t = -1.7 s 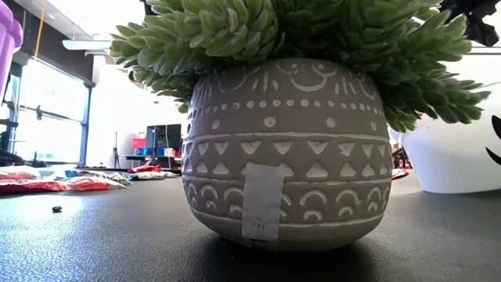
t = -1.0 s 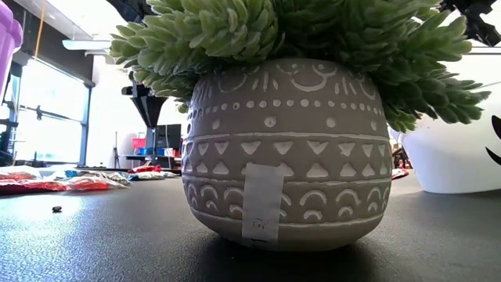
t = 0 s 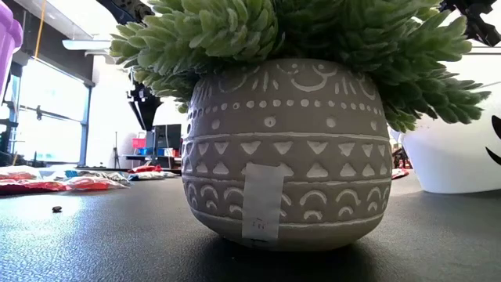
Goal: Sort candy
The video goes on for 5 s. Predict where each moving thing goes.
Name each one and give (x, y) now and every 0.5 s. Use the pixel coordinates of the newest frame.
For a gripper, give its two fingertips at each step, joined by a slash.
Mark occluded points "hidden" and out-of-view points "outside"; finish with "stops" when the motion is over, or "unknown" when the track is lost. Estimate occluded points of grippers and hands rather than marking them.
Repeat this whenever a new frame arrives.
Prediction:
teal and white candy: hidden hidden hidden hidden hidden hidden hidden hidden (151, 151) (146, 105) hidden
left gripper: (145, 131)/(149, 131) (138, 133)/(146, 132) (135, 151)/(143, 150) (146, 159)/(154, 158) (147, 156)/(155, 155) (142, 158)/(150, 157) (142, 169)/(151, 168) (144, 169)/(149, 169) (144, 154)/(149, 154) (143, 108)/(148, 108) (117, 57)/(122, 57)

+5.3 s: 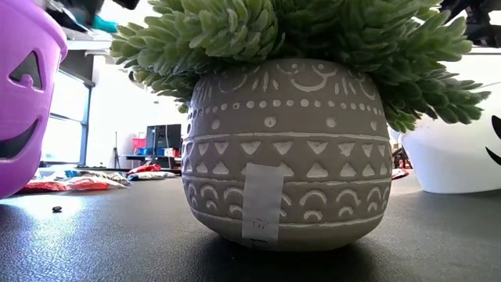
teal and white candy: (88, 22) (39, 4) hidden hidden hidden hidden hidden hidden hidden hidden hidden
left gripper: (81, 23)/(88, 23) (31, 5)/(39, 5) outside outside outside outside (98, 121)/(110, 119) (95, 123)/(115, 123) (77, 140)/(101, 145) (67, 157)/(91, 160) (59, 174)/(84, 172)
right gripper: (434, 56)/(439, 58) (435, 56)/(440, 58) (435, 56)/(440, 58) (435, 56)/(440, 58) (439, 60)/(444, 62) (442, 63)/(447, 66) (446, 66)/(451, 70) stops

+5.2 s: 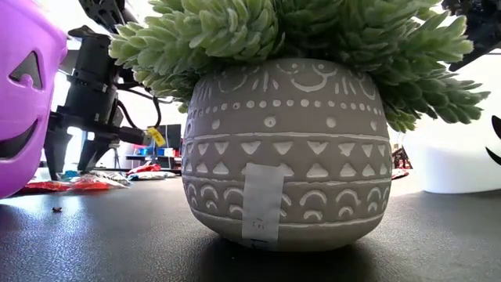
blue and white candy: (67, 175) (85, 170) (112, 60) hidden hidden hidden hidden hidden hidden hidden hidden
red wrapped candy: (92, 183) (99, 185) (100, 185) (100, 185) (100, 185) (100, 185) (100, 185) (100, 185) (100, 185) (101, 185) (105, 181)
white Hershey's bar: (106, 178) (114, 176) (118, 178) stops
left gripper: (56, 180)/(81, 176) (82, 168)/(91, 168) (108, 56)/(115, 56) outside outside outside outside (121, 108)/(135, 106) (94, 153)/(108, 158) (98, 180)/(107, 185) (106, 183)/(114, 187)
right gripper: (447, 67)/(452, 70) (447, 67)/(452, 70) (447, 67)/(452, 70) (447, 67)/(452, 70) (448, 66)/(453, 71) (449, 67)/(456, 72) (452, 68)/(458, 73) (454, 69)/(460, 74) stops

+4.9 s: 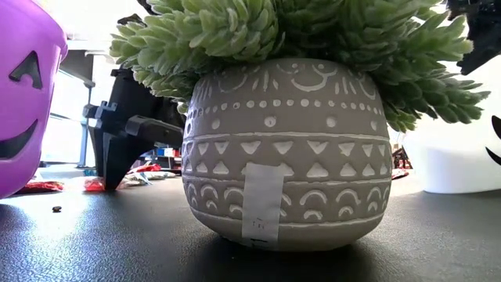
red wrapped candy: (102, 184) (120, 168) (145, 86) hidden hidden hidden hidden hidden hidden hidden hidden
left gripper: (103, 186)/(110, 190) (120, 168)/(127, 172) (146, 83)/(153, 85) outside outside (52, 51)/(61, 53) (43, 38)/(54, 40) (29, 30)/(41, 33) (14, 30)/(28, 34) (4, 53)/(18, 59) (1, 91)/(16, 96)

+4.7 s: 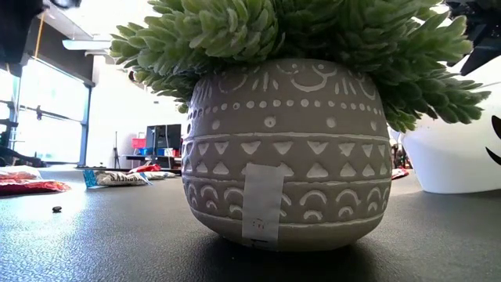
orange wrapped candy: (16, 173) (16, 173) (16, 173) (16, 173) (17, 174) (32, 169) (92, 110) hidden hidden hidden hidden
left gripper: (2, 69)/(16, 74) (0, 106)/(16, 110) (0, 158)/(8, 163) (0, 171)/(18, 175) (8, 177)/(25, 181) (27, 172)/(36, 176) (86, 112)/(93, 114) outside outside outside outside

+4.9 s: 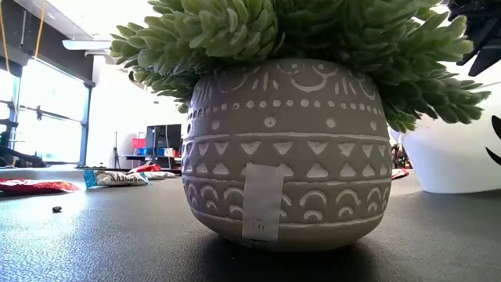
white candy bar with blue ends: (152, 175) (152, 175) (152, 175) (152, 175) (152, 175) (152, 175) (152, 175) (152, 175) (152, 175) (151, 175) (157, 162)
left gripper: outside outside outside (125, 28)/(131, 28) (148, 60)/(154, 60) (149, 97)/(156, 98) (145, 135)/(153, 136) (144, 147)/(155, 150) (140, 166)/(152, 170) (141, 174)/(149, 176) (149, 162)/(154, 164)
right gripper: (458, 65)/(470, 76) (458, 65)/(470, 76) (457, 65)/(470, 76) (457, 66)/(468, 76) (454, 70)/(461, 74) (453, 70)/(459, 73) (453, 70)/(457, 72) (452, 70)/(457, 72) stops

